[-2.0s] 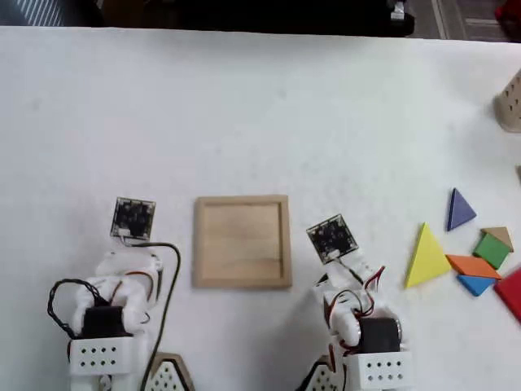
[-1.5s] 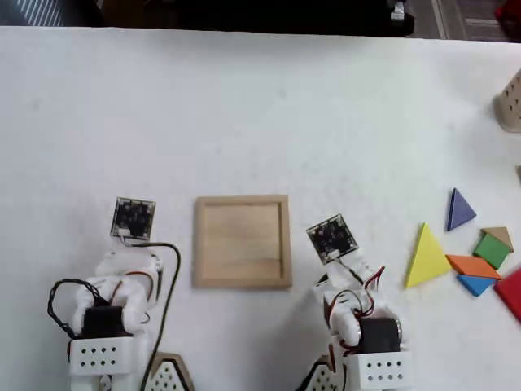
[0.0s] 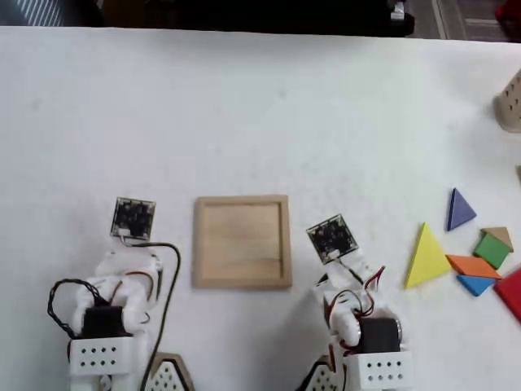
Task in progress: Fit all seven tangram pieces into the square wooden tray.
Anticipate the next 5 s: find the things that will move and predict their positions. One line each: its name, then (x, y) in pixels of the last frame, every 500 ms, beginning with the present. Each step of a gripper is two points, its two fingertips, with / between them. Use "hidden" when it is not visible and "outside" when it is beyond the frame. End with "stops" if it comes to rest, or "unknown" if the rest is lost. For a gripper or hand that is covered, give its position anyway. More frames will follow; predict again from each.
left gripper: (135, 273)/(147, 275) (140, 264)/(151, 265) (144, 212)/(156, 213) (179, 171)/(192, 172) (252, 204)/(265, 209) (236, 194)/(274, 199) (222, 186)/(282, 191) stops
right gripper: (338, 287)/(349, 282) (348, 286)/(360, 282) (366, 285)/(378, 284) (370, 285)/(382, 284) (370, 285)/(382, 284) (379, 264)/(393, 264) (395, 245)/(411, 247) (437, 237)/(456, 244) (452, 223)/(475, 231) (450, 212)/(476, 220) (450, 213)/(477, 221)

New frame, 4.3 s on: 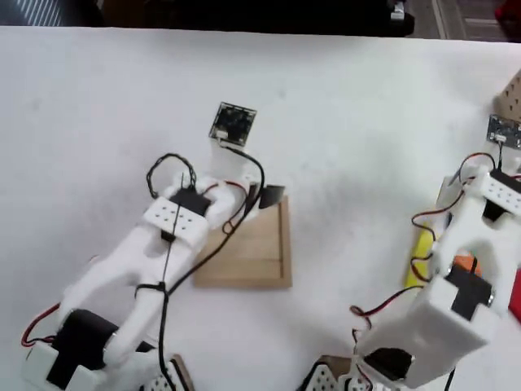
right gripper: (452, 212)/(477, 220) (449, 212)/(475, 220) (452, 214)/(479, 223) (448, 216)/(475, 226) (444, 218)/(472, 230) (441, 217)/(469, 228) (438, 216)/(466, 227) (436, 217)/(465, 228) (441, 224)/(470, 237) (446, 226)/(472, 240) (450, 228)/(474, 243)

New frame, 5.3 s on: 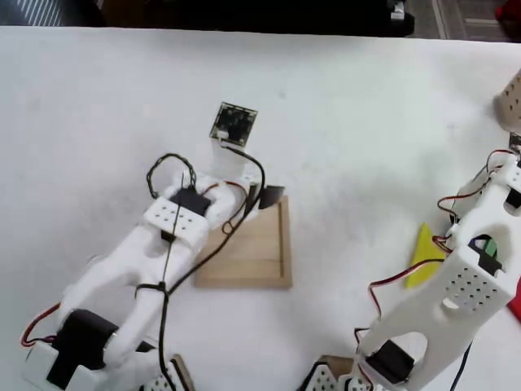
purple triangle: hidden hidden (425, 257) (420, 264) (420, 264) (415, 263) hidden hidden hidden hidden hidden
large yellow triangle: (427, 259) (412, 269) (399, 278) (397, 283) (397, 283) (393, 290) stops
right gripper: (453, 230)/(475, 245) (442, 233)/(467, 248) (433, 239)/(459, 252) (427, 250)/(454, 259) (423, 258)/(450, 266) (406, 267)/(435, 274) (401, 268)/(431, 273) (401, 267)/(430, 271) (400, 266)/(430, 269) (403, 262)/(430, 267) (401, 260)/(426, 266)

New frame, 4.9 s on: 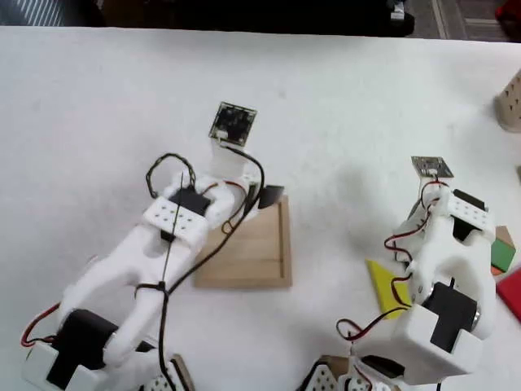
purple triangle: hidden hidden hidden hidden (403, 253) (348, 241) (294, 243) (252, 245) (252, 245) (252, 245) hidden
left gripper: (225, 186)/(283, 189) (225, 186)/(283, 189) (224, 185)/(282, 188) (223, 185)/(282, 188) (213, 183)/(271, 185) (165, 179)/(221, 171) (148, 180)/(204, 168) (137, 181)/(192, 166) (157, 190)/(205, 181) (213, 236)/(228, 242) (246, 254)/(259, 264)
right gripper: (401, 260)/(426, 266) (401, 260)/(426, 266) (401, 256)/(425, 262) (401, 253)/(425, 259) (390, 248)/(414, 252) (332, 235)/(358, 235) (279, 244)/(303, 235) (249, 246)/(272, 232) (308, 231)/(335, 224) (340, 241)/(369, 239) (341, 240)/(370, 239)

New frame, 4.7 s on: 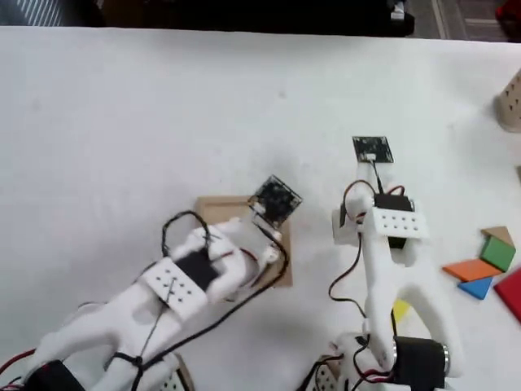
purple triangle: hidden hidden hidden hidden hidden hidden (221, 273) hidden hidden hidden (212, 279)
square wooden tray: (243, 242) (243, 242) (243, 242) (243, 242) (243, 242) (241, 248) (238, 254) stops
left gripper: (243, 257)/(256, 266) (248, 253)/(260, 262) (247, 251)/(260, 260) (232, 249)/(245, 256) (217, 246)/(231, 252) (214, 255)/(228, 261) (214, 265)/(227, 273) (212, 273)/(225, 281) (210, 281)/(223, 290) (208, 282)/(221, 291) (208, 273)/(221, 282)
right gripper: (340, 241)/(370, 239) (341, 239)/(370, 238) (340, 240)/(370, 239) (339, 240)/(368, 238) (338, 240)/(367, 238) (348, 239)/(377, 241) (358, 239)/(387, 243) (358, 239)/(387, 243) (358, 238)/(387, 242) (356, 238)/(385, 241) (352, 237)/(382, 240)

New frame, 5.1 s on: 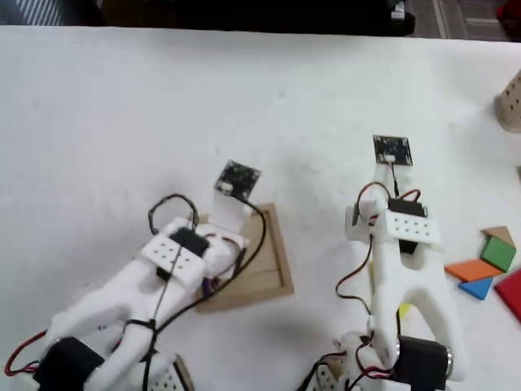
purple triangle: (212, 279) hidden hidden hidden hidden hidden hidden (282, 284) stops
square wooden tray: (237, 257) (237, 257) (237, 257) (238, 257) (238, 257) (241, 260) (244, 264) (247, 267) stops
left gripper: (208, 271)/(221, 280) (207, 274)/(220, 284) (207, 276)/(220, 287) (226, 289)/(237, 301) (240, 297)/(250, 310) (244, 297)/(253, 311) (246, 296)/(256, 309) (248, 294)/(258, 308) (210, 264)/(223, 273) (182, 248)/(196, 253) (179, 248)/(194, 253)
right gripper: (352, 237)/(381, 239) (352, 237)/(381, 239) (352, 237)/(381, 239) (352, 237)/(381, 239) (352, 237)/(381, 239) (352, 237)/(381, 239) (352, 237)/(381, 239) (352, 236)/(381, 239) (370, 234)/(399, 240) (420, 231)/(447, 241) (467, 240)/(492, 255)

